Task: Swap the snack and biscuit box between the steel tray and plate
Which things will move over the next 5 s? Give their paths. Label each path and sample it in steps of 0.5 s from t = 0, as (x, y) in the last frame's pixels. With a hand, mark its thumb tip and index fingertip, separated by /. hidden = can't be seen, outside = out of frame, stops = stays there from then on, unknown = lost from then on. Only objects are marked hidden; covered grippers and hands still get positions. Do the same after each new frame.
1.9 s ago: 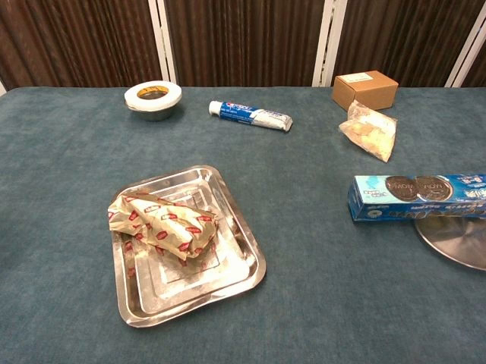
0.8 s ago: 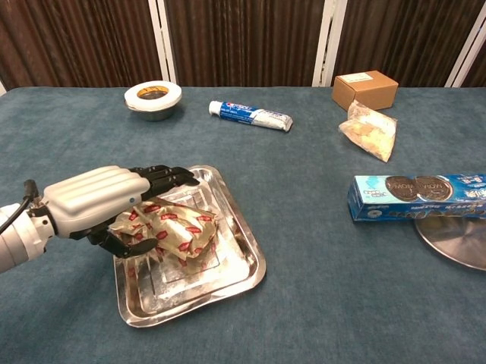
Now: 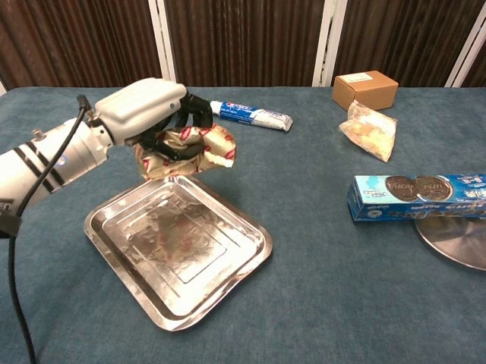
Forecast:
gold snack packet with red logos: (186, 150) (229, 140) (227, 147) (227, 149) (227, 149) (227, 149) (227, 149) (227, 149) (227, 149) (227, 149) (223, 143)
blue biscuit box: (422, 197) (422, 197) (422, 197) (422, 197) (421, 187) (371, 239) (345, 295) (351, 313) (355, 311) stops
left robot hand: (202, 148)/(207, 129) (241, 135)/(257, 113) (197, 134)/(221, 78) (62, 155)/(87, 81) (22, 161)/(46, 86) (18, 166)/(43, 92) (15, 168)/(40, 94) (7, 165)/(32, 91) (0, 162)/(23, 88) outside outside
right robot hand: outside outside outside (446, 218)/(402, 145) (428, 207)/(410, 158) (385, 260)/(357, 210) (373, 309)/(309, 238) (381, 251)/(315, 169) (334, 153)/(300, 87) (251, 171)/(235, 123) (224, 160)/(219, 125)

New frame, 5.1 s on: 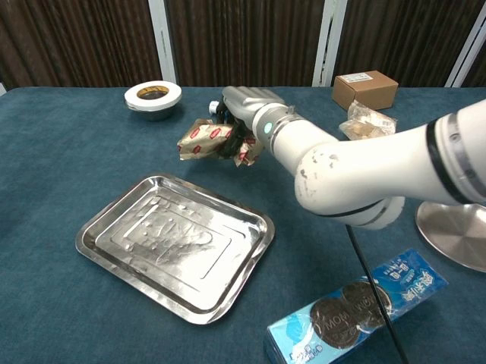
gold snack packet with red logos: (222, 142) (364, 111) (439, 176) (459, 208) (453, 212) stops
blue biscuit box: (355, 311) (355, 311) (355, 311) (355, 311) (355, 311) (355, 311) (355, 311) (355, 311) (355, 311) (349, 311) (332, 304)
left robot hand: outside (6, 158)/(34, 83) (40, 181)/(73, 114) (58, 201)/(94, 136) (83, 232)/(127, 156) (195, 274)/(249, 185) (327, 293)/(372, 200) (387, 328)/(427, 226) (415, 349)/(445, 250) (389, 351)/(434, 262) (368, 326)/(418, 254)
right robot hand: (222, 156)/(219, 124) (357, 124)/(355, 86) (448, 193)/(446, 154) (484, 218)/(453, 166) (484, 171)/(453, 111) outside outside outside outside outside outside

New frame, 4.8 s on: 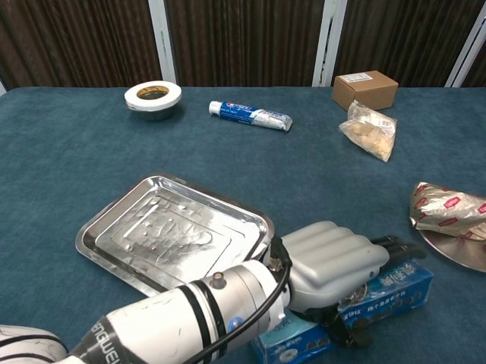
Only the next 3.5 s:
blue biscuit box: (340, 312) (320, 291) (276, 245) (204, 200) (172, 216) (178, 226) stops
left robot hand: (370, 339)/(426, 256) (365, 305)/(407, 252) (326, 250)/(359, 216) (247, 204)/(279, 175) (204, 214)/(244, 168) (153, 186)/(197, 112) (84, 146)/(115, 76) outside

